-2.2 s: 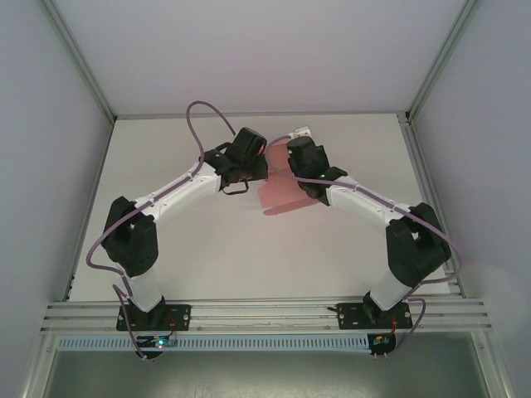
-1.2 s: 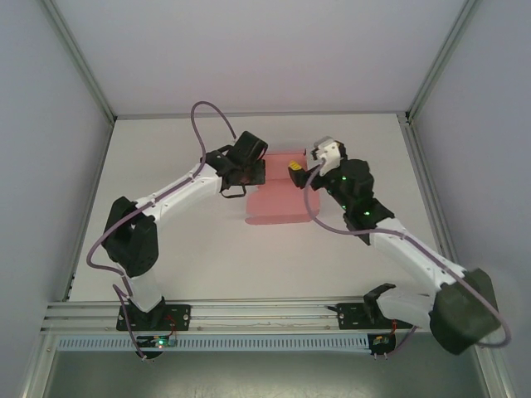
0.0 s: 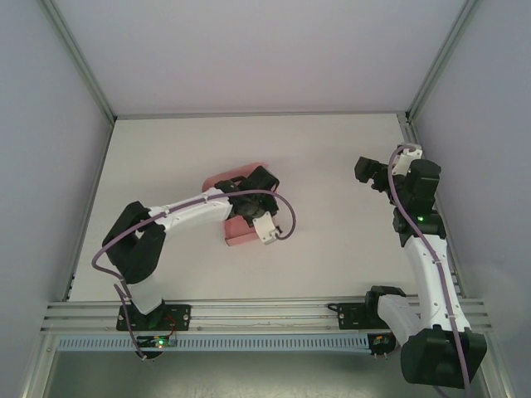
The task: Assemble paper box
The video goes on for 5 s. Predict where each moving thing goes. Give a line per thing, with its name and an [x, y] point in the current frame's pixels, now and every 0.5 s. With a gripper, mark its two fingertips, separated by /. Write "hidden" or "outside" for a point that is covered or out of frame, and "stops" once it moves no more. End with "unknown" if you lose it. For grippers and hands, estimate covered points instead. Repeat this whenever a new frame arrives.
pink paper box: [239, 203] [258, 217] [266, 227] [265, 227] [265, 227] [265, 227] [265, 227] [266, 222] [266, 203] [269, 179] [271, 180]
robot's left gripper: [273, 212]/[273, 212] [289, 230]/[289, 230] [297, 226]/[281, 240] [302, 155]/[306, 191] [199, 169]/[231, 172] [222, 209]/[240, 216] [228, 211]/[239, 217] [230, 212]/[239, 217] [236, 204]/[237, 204] [245, 169]/[245, 169] [248, 169]/[248, 169]
robot's right gripper: [363, 158]/[392, 164] [369, 161]/[395, 169] [364, 169]/[389, 177] [332, 179]/[356, 176] [297, 187]/[306, 165] [288, 207]/[287, 193] [287, 207]/[286, 200] [287, 205]/[287, 203] [288, 197]/[288, 196] [288, 159]/[288, 158] [287, 159]/[287, 159]

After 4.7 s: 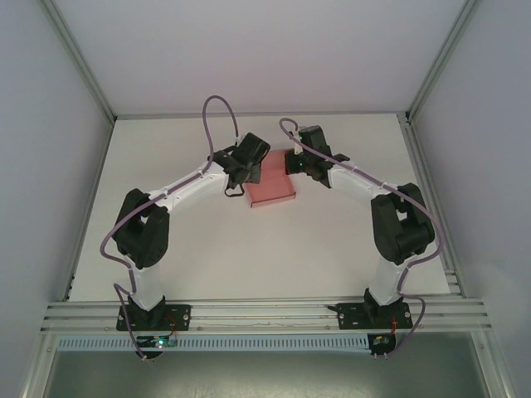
pink paper box: [270, 177] [271, 182] [268, 190] [265, 198] [261, 202] [258, 204] [259, 203] [261, 205] [262, 208] [259, 208] [263, 198]
robot's left gripper: [247, 168]/[248, 168] [249, 170]/[249, 170] [250, 179]/[250, 179] [242, 197]/[251, 196] [213, 199]/[241, 192] [226, 203]/[246, 190] [237, 202]/[246, 195] [238, 202]/[245, 197] [240, 200]/[242, 199] [235, 202]/[236, 201] [234, 200]/[237, 198]
robot's right gripper: [287, 157]/[287, 156] [288, 164]/[288, 164] [289, 175]/[290, 175] [287, 187]/[287, 187] [283, 193]/[283, 193] [280, 196]/[281, 196] [278, 209]/[286, 203] [283, 219]/[307, 203] [289, 186]/[311, 186] [270, 194]/[289, 200] [266, 195]/[271, 198]

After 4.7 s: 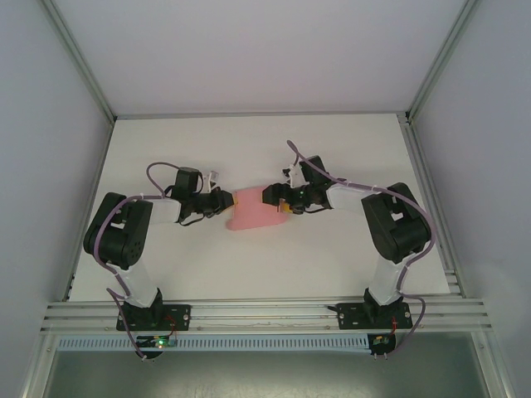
pink paper box: [258, 208] [267, 191] [276, 173] [283, 163] [284, 165] [284, 168] [279, 182] [267, 211] [265, 209] stops
robot's left gripper: [235, 202]/[236, 201] [230, 194]/[240, 189] [230, 140]/[255, 153] [260, 148]/[273, 180] [264, 149]/[271, 175] [270, 159]/[273, 172] [259, 182]/[261, 194] [255, 206]/[255, 218] stops
robot's right gripper: [262, 200]/[278, 206] [267, 192]/[271, 195] [284, 167]/[288, 172] [291, 154]/[294, 162] [290, 155]/[292, 164] [295, 156]/[299, 170] [327, 113]/[349, 127] [300, 179]/[316, 162] [291, 202]/[298, 193] [293, 192]/[300, 184] [293, 194]/[294, 192]

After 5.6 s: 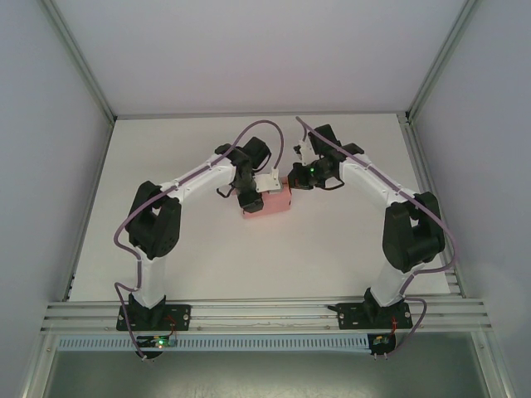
robot's left gripper: [255, 196]/[258, 206] [254, 195]/[257, 205] [257, 197]/[260, 207] [258, 198]/[261, 208] [257, 199]/[260, 208] [257, 199]/[260, 208] [257, 193]/[264, 207] [243, 169]/[262, 191] [236, 200]/[242, 204] [242, 198]/[242, 198] [245, 193]/[245, 193]
robot's right gripper: [287, 184]/[287, 184] [284, 179]/[284, 179] [290, 185]/[290, 185] [293, 189]/[293, 189] [288, 185]/[288, 185] [291, 187]/[291, 187] [290, 190]/[290, 190] [288, 191]/[288, 191] [287, 192]/[287, 192] [288, 194]/[288, 193] [291, 197]/[291, 197]

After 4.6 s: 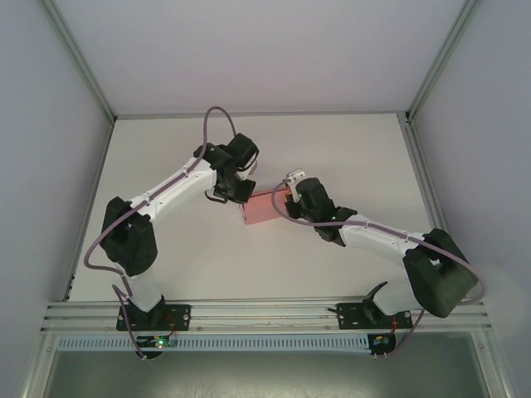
pink paper box: [266, 206] [267, 204] [268, 201] [268, 203] [271, 200] [276, 193] [277, 192] stops
robot's left gripper: [243, 197]/[243, 197] [245, 192]/[245, 192] [247, 186]/[247, 186] [246, 191]/[246, 191] [247, 199]/[247, 199] [254, 193]/[254, 193] [255, 192]/[255, 192] [249, 197]/[263, 199] [243, 187]/[264, 178] [255, 196]/[262, 193] [259, 192]/[262, 191]
robot's right gripper: [289, 194]/[289, 194] [291, 197]/[291, 197] [291, 197]/[292, 197] [291, 197]/[292, 197] [289, 205]/[299, 199] [293, 190]/[319, 183] [291, 180]/[300, 180] [297, 177]/[299, 177] stops

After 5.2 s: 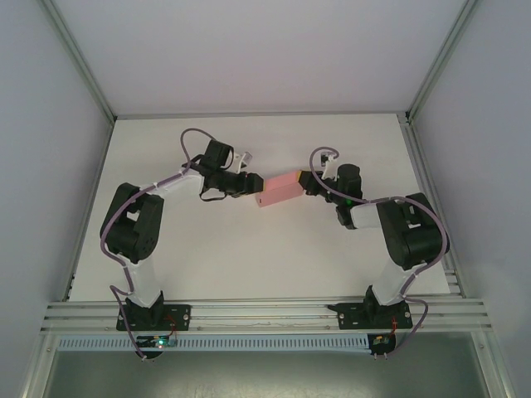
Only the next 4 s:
pink paper box: [279, 188] [278, 193] [278, 193] [277, 192] [277, 191] [283, 198] [284, 202] stops
robot's left gripper: [255, 190]/[265, 187] [234, 153]/[260, 152] [174, 166]/[205, 160] [168, 175]/[199, 169] [166, 179]/[197, 172] [162, 185]/[194, 178] [149, 183]/[180, 175] [152, 192]/[181, 188] [149, 190]/[177, 186]
robot's right gripper: [298, 172]/[300, 172] [281, 146]/[299, 139] [277, 194]/[271, 166] [281, 198]/[274, 173] [282, 189]/[280, 179] [287, 211]/[287, 192] [306, 196]/[325, 169] [336, 186]/[365, 180] [336, 191]/[364, 185]

